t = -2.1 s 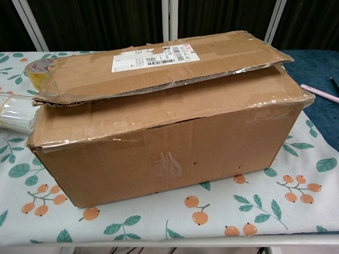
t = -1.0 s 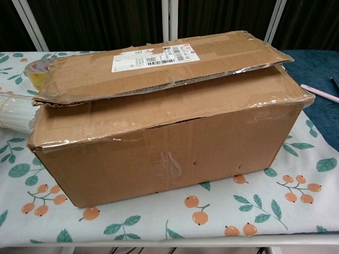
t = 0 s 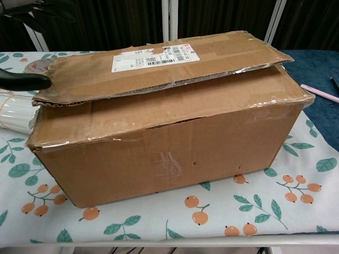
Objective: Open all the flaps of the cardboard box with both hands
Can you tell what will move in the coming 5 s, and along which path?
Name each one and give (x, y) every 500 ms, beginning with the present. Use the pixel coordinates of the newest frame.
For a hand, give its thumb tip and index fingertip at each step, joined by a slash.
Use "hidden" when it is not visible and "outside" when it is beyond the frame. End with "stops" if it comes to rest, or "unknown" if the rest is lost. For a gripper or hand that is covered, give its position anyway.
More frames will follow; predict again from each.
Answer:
brown cardboard box: (167, 116) (167, 116) (167, 116) (165, 110) (163, 99) (163, 104) (165, 113) stops
left robot hand: (51, 83)/(76, 11) (96, 103)/(116, 18) (102, 103)/(120, 16) (97, 81)/(109, 0) outside outside outside outside outside outside outside
right robot hand: outside outside outside outside outside outside outside outside (190, 3)/(164, 23) (173, 18)/(155, 43) (171, 15)/(158, 43)

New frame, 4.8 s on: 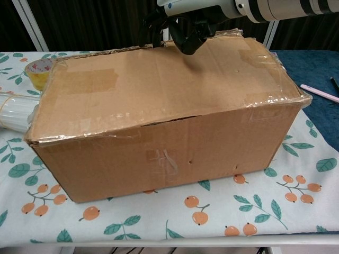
brown cardboard box: (165, 113) (167, 114) (164, 101) (164, 95) (173, 137) (173, 140) (173, 137) (173, 137) (185, 138) (195, 136) (200, 130)
right robot hand: (171, 22)/(157, 51) (171, 5)/(160, 32) outside outside outside outside (218, 21)/(191, 71) (202, 41)/(180, 87) (202, 53)/(194, 95) (222, 30)/(217, 73) (249, 6)/(242, 30)

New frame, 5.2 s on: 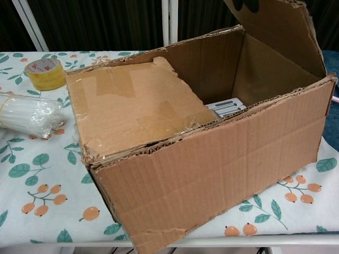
brown cardboard box: (202, 127) (205, 125) (205, 125) (198, 133) (198, 133) (198, 133) (198, 133) (197, 133) (188, 135) (181, 134) (177, 132)
left robot hand: outside outside outside outside (36, 28)/(56, 0) (154, 24)/(170, 23) (197, 68)/(207, 66) (197, 99)/(199, 89) (182, 80)/(179, 73) outside outside

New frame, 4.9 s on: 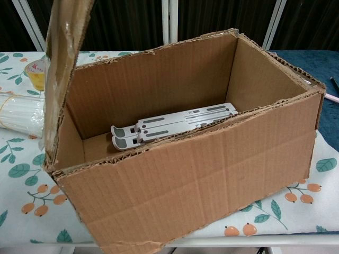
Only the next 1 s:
brown cardboard box: (179, 132) (171, 133) (178, 137)

